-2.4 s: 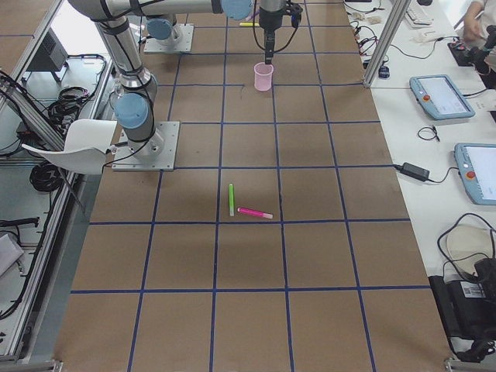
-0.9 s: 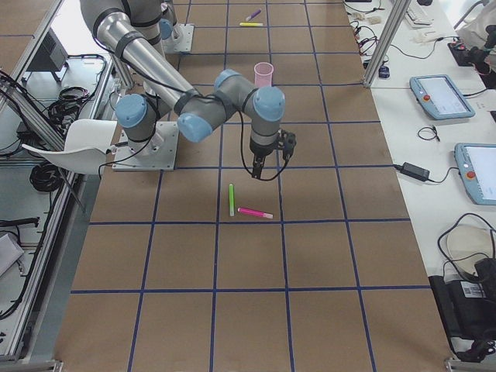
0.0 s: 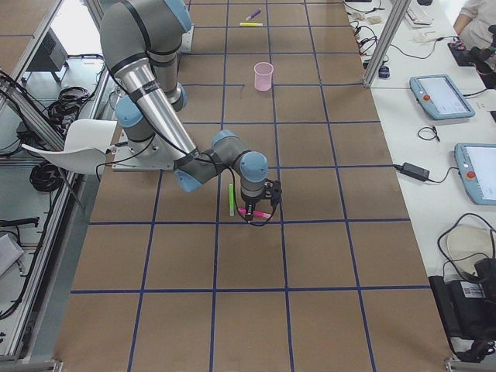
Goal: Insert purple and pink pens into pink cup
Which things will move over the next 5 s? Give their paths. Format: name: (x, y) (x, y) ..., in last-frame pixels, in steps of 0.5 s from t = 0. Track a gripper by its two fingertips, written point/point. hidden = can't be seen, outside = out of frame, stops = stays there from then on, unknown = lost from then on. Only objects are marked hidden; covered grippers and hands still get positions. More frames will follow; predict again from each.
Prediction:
pink pen: (255, 213) (255, 213) (255, 213) (258, 202) (267, 168) (276, 133) (267, 86) hidden hidden hidden hidden
right gripper: (249, 220)/(250, 212) (247, 218)/(248, 212) (245, 217)/(246, 211) (246, 204)/(247, 200) (254, 169)/(255, 165) (261, 133)/(263, 130) (257, 83)/(259, 80) (255, 52)/(256, 49) (258, 44)/(259, 41) (260, 47)/(261, 44) (260, 56)/(262, 53)

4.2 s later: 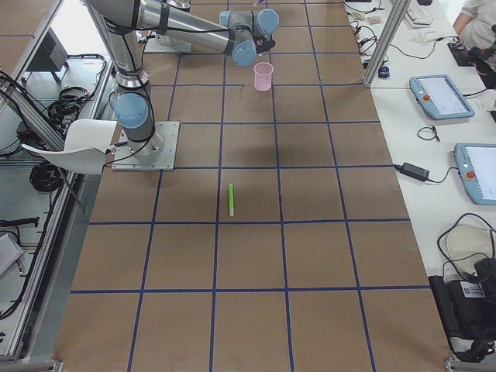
right gripper: (259, 41)/(260, 38) (260, 50)/(261, 47) (261, 59)/(262, 56) (263, 64)/(265, 61) (267, 67)/(268, 63) (273, 79)/(273, 73) (279, 90)/(277, 84) (281, 89)/(280, 83) (282, 85)/(281, 80) stops

